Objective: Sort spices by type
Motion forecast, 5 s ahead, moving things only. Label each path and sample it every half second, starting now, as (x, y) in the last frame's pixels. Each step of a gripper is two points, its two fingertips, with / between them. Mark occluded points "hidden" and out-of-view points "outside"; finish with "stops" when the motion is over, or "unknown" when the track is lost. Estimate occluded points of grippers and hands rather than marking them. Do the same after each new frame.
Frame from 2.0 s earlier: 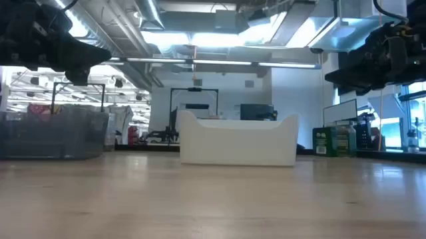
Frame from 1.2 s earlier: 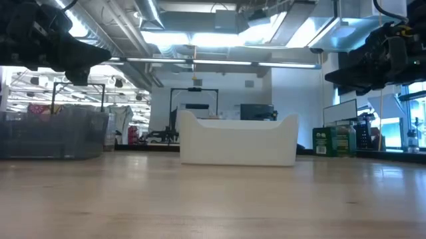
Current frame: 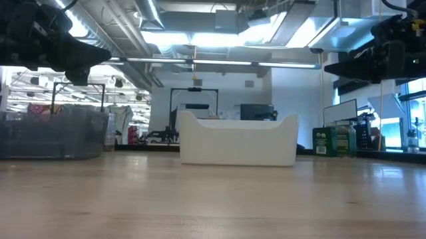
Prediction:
green spice tin: (324, 142) (324, 142) (324, 142) (324, 142) (324, 142) (324, 142) (324, 142) (321, 140) (304, 131) (274, 109) (256, 87)
robot's left gripper: (110, 55)/(109, 54) (110, 54)/(109, 53) (112, 30)/(111, 29) (112, 38)/(112, 37) (112, 42)/(112, 42) (113, 48)/(114, 47) (114, 49)/(114, 49) stops
robot's right gripper: (324, 69)/(324, 69) (323, 64)/(323, 64) (329, 62)/(329, 62) (313, 69)/(314, 69) (307, 93)/(307, 93) (308, 108)/(317, 109) (311, 122)/(327, 122) (316, 139)/(328, 137) (315, 138)/(320, 137) (271, 103)/(273, 105) (259, 76)/(257, 81)

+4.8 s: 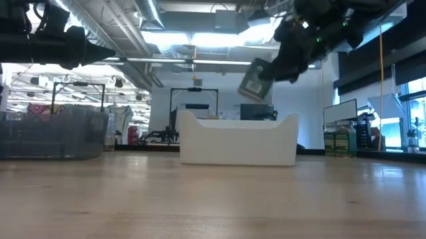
green spice tin: (256, 80) (256, 98) (257, 130) (258, 137) stops
white plastic bin: (238, 140) (238, 140) (247, 140) stops
robot's left gripper: (114, 52)/(114, 52) (114, 52)/(114, 52) (114, 52)/(114, 52) (114, 52)/(114, 52) (115, 51)/(115, 51) (114, 36)/(114, 35) stops
robot's right gripper: (258, 76)/(258, 80) (257, 99)/(256, 102) (259, 133)/(259, 133) (259, 110)/(259, 112) (290, 83)/(291, 93) (338, 70)/(343, 86) outside outside outside outside outside

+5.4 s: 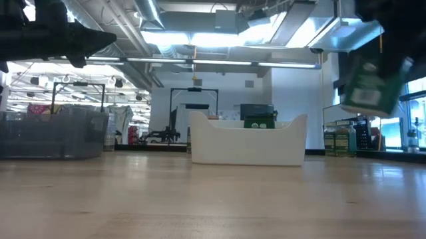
green spice tin: (376, 85) (301, 56) (265, 72) (260, 106) (264, 138) stops
white plastic bin: (248, 140) (248, 140) (248, 140) (251, 140) (256, 140) stops
robot's left gripper: (115, 37)/(115, 36) (115, 37)/(115, 36) (115, 38)/(115, 37) (117, 44)/(117, 43) (117, 47)/(117, 46) (117, 50)/(117, 46) (114, 56)/(118, 52) (117, 69)/(123, 64) stops
robot's right gripper: (375, 75)/(383, 80) (299, 49)/(303, 55) (267, 60)/(269, 63) (273, 122)/(272, 119) (277, 138)/(274, 133) (271, 92)/(268, 88) (236, 98)/(242, 99) (212, 96)/(224, 98) (207, 107)/(219, 107) (206, 118)/(219, 117) (204, 125)/(216, 125)

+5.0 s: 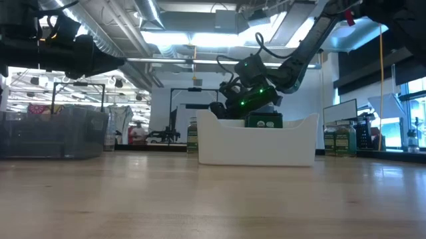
dark-labelled spice jar with gold lid: hidden hidden (189, 117) (165, 125) (165, 131) stops
robot's left gripper: (117, 66)/(123, 62) (118, 68)/(123, 65) (120, 69)/(124, 65) (131, 78)/(134, 73) (143, 84)/(145, 80) (161, 86)/(162, 82) (169, 104)/(172, 103) (172, 108)/(174, 106) (175, 93)/(177, 91) (170, 95)/(174, 91) (169, 100)/(173, 96)
robot's right gripper: (204, 125)/(216, 125) (204, 117)/(215, 117) (176, 94)/(186, 99) (156, 111)/(166, 115) (155, 115)/(166, 117) (178, 91)/(188, 93) (210, 97)/(216, 98) (211, 102)/(217, 102) stops

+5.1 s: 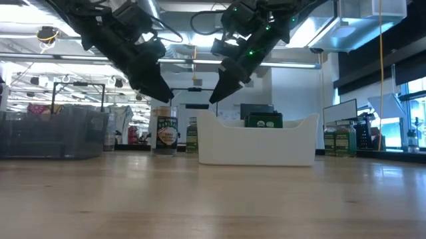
dark-labelled spice jar with gold lid: (164, 131) (164, 131) (146, 102) (124, 102) (103, 113) (81, 123) stops
translucent gray plastic bin: (53, 135) (53, 135) (53, 135) (54, 135) (56, 135) (58, 135) stops
robot's left gripper: (169, 102)/(173, 99) (171, 125)/(175, 125) (155, 100)/(159, 96) (106, 70)/(108, 59) (91, 99)/(96, 93) (91, 115)/(99, 111) (94, 117)/(102, 112) (105, 94)/(115, 84) (111, 75)/(128, 74) (101, 101)/(123, 103) (101, 110)/(124, 113)
robot's right gripper: (211, 103)/(217, 101) (211, 104)/(217, 102) (211, 104)/(217, 102) (207, 100)/(214, 99) (206, 99)/(213, 98) (200, 94)/(206, 94) (197, 105)/(204, 103) (197, 105)/(203, 103) (199, 106)/(204, 104) (207, 111)/(212, 108) (207, 112)/(212, 108)

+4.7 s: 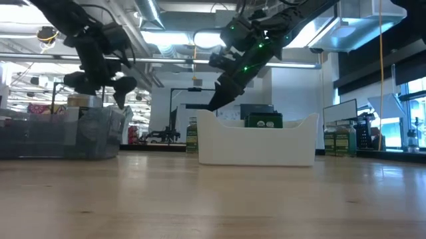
glass spice jar with pale label: hidden hidden hidden hidden (116, 131) (118, 131) (118, 131) (121, 119) (121, 90) (118, 70) (112, 58)
robot's left gripper: (100, 105)/(123, 108) (99, 112)/(123, 116) (98, 113)/(121, 118) (104, 117)/(125, 121) (108, 117)/(129, 120) (110, 123)/(129, 127) (114, 122)/(128, 125) (120, 112)/(132, 115) (117, 82)/(129, 80) (127, 55)/(131, 40) (116, 62)/(116, 46)
robot's right gripper: (207, 111)/(212, 108) (207, 112)/(211, 107) (205, 109)/(209, 105) (205, 109)/(209, 105) (204, 109)/(207, 104) (205, 109)/(208, 105) (206, 111)/(210, 107) (209, 113)/(212, 110) (207, 111)/(208, 108) (203, 106)/(204, 105) (202, 104)/(203, 105)

